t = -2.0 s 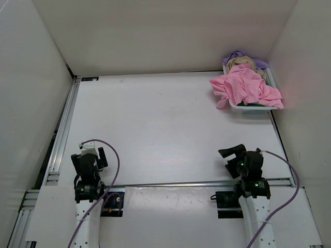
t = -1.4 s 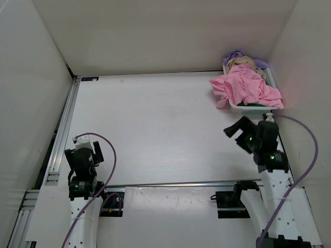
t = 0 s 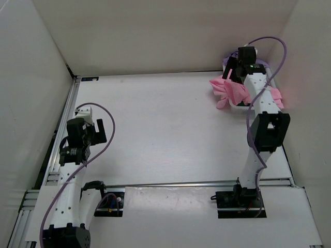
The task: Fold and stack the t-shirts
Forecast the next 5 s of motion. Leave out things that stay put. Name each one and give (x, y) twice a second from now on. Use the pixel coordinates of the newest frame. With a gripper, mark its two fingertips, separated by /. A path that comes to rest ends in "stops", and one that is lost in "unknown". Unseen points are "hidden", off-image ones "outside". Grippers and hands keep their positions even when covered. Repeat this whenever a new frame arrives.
pink t-shirt: (245, 88) (245, 88) (244, 72) (189, 100) (146, 133) (145, 132) (145, 131) (144, 135) (143, 140) (148, 145) (158, 150)
robot's left gripper: (85, 135)/(102, 133) (87, 134)/(105, 132) (88, 134)/(106, 132) (88, 133)/(106, 132) (88, 133)/(106, 132) (97, 124)/(112, 123) (111, 130)/(117, 130) (117, 141)/(117, 141) (118, 146)/(118, 146) (113, 151)/(113, 151) (116, 160)/(125, 160)
robot's right gripper: (227, 78)/(243, 82) (235, 82)/(235, 82) (255, 15)/(255, 15) (173, 30)/(173, 30) (183, 72)/(198, 74) (149, 130)/(163, 125) (157, 142)/(157, 142) (182, 144)/(188, 143) (148, 139)/(160, 135) (168, 153)/(168, 153) (185, 146)/(199, 142)

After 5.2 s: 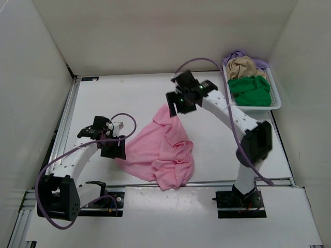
pink t-shirt: (162, 151) (162, 151) (162, 150) (157, 103) (152, 68) (151, 117) stops
robot's left gripper: (115, 157)/(125, 158) (114, 155)/(124, 155) (120, 153)/(120, 153) (101, 89)/(101, 89) (99, 98)/(99, 98) (97, 152)/(110, 152) (89, 140)/(98, 137) (97, 137)/(101, 136) (100, 138)/(100, 138) (99, 132)/(99, 132) (98, 134)/(102, 133)
robot's right gripper: (171, 117)/(183, 114) (154, 119)/(164, 117) (157, 121)/(157, 121) (194, 58)/(194, 58) (207, 69)/(207, 69) (197, 152)/(203, 151) (196, 148)/(203, 149) (192, 154)/(198, 154) (191, 155)/(198, 155) (190, 155)/(198, 156) (186, 150)/(194, 152)

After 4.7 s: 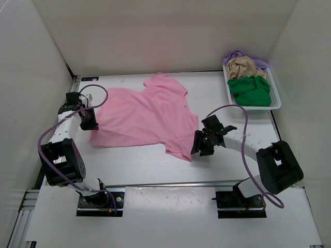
pink t-shirt: (149, 117) (149, 117) (150, 117) (151, 118) (152, 118) (152, 118) (147, 109) (159, 105) (163, 129) (161, 142) (161, 141)
robot's left gripper: (98, 128)/(98, 128) (100, 138)/(104, 137) (104, 135)/(104, 135) (96, 140)/(102, 137) (104, 141)/(105, 141) (104, 139)/(107, 137) (101, 122)/(101, 122) (93, 85)/(93, 85) (105, 164)/(109, 162) (103, 163)/(109, 160) (107, 168)/(112, 166)
robot's right gripper: (191, 153)/(199, 155) (185, 149)/(192, 151) (189, 151)/(189, 151) (196, 151)/(196, 151) (196, 151)/(196, 151) (196, 151)/(196, 151) (200, 136)/(200, 136) (216, 93)/(216, 93) (211, 171)/(211, 171) stops

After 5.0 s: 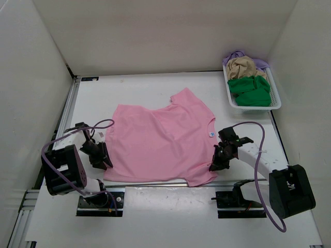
pink t-shirt: (161, 142) (162, 133) (163, 98) (162, 96) (161, 123) (159, 129) (160, 126) (160, 124) (160, 122) (160, 121) (160, 119)
robot's left gripper: (107, 168)/(112, 166) (113, 164)/(113, 164) (93, 70)/(93, 70) (99, 101)/(99, 101) (105, 155)/(105, 155) (101, 152)/(101, 152) (103, 141)/(103, 141) (103, 139)/(103, 139) (103, 136)/(103, 136) (104, 134)/(104, 134) (105, 126)/(105, 126)
robot's right gripper: (210, 169)/(210, 169) (210, 166)/(210, 166) (215, 63)/(215, 63) (214, 102)/(214, 102) (205, 161)/(205, 161) (205, 155)/(205, 155) (204, 137)/(204, 137) (204, 133)/(204, 133) (203, 124)/(203, 124) stops

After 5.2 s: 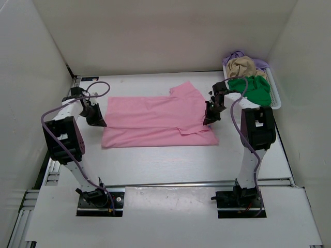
pink t-shirt: (160, 119) (160, 119) (160, 119) (160, 121) (162, 140) (162, 147) stops
robot's left gripper: (106, 125)/(106, 125) (96, 123)/(103, 120) (101, 143)/(108, 140) (105, 141)/(105, 141) (101, 161)/(101, 161) (92, 157)/(100, 154) (96, 119)/(103, 116) (105, 119)/(113, 117) (102, 113)/(111, 111) (108, 120)/(115, 118) (110, 122)/(110, 122)
robot's right gripper: (204, 124)/(204, 124) (203, 120)/(214, 123) (207, 142)/(218, 146) (211, 140)/(211, 140) (218, 169)/(218, 169) (209, 140)/(221, 144) (189, 103)/(199, 105) (194, 105)/(195, 105) (194, 109)/(194, 109) (192, 108)/(192, 108) (196, 112)/(196, 112)

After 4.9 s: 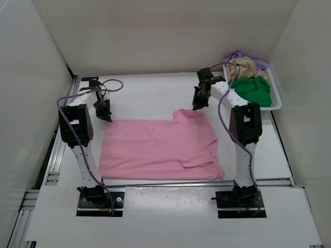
pink t-shirt: (162, 147) (159, 154) (160, 157) (160, 159) (160, 159) (160, 159) (160, 159) (160, 159) (160, 159) (159, 159) (157, 161)
robot's left gripper: (111, 121)/(111, 121) (107, 123)/(107, 123) (106, 142)/(106, 142) (104, 145)/(105, 145) (101, 155)/(107, 154) (95, 144)/(104, 143) (99, 148)/(107, 148) (99, 152)/(107, 151) (98, 147)/(106, 146) (97, 146)/(106, 145) (99, 130)/(110, 130)
robot's right gripper: (194, 109)/(194, 109) (207, 132)/(207, 132) (209, 148)/(209, 148) (209, 150)/(209, 150) (206, 156)/(206, 156) (203, 154)/(207, 155) (187, 140)/(187, 140) (183, 160)/(183, 160) (177, 153)/(177, 153) (183, 152)/(183, 152) (185, 147)/(186, 147)

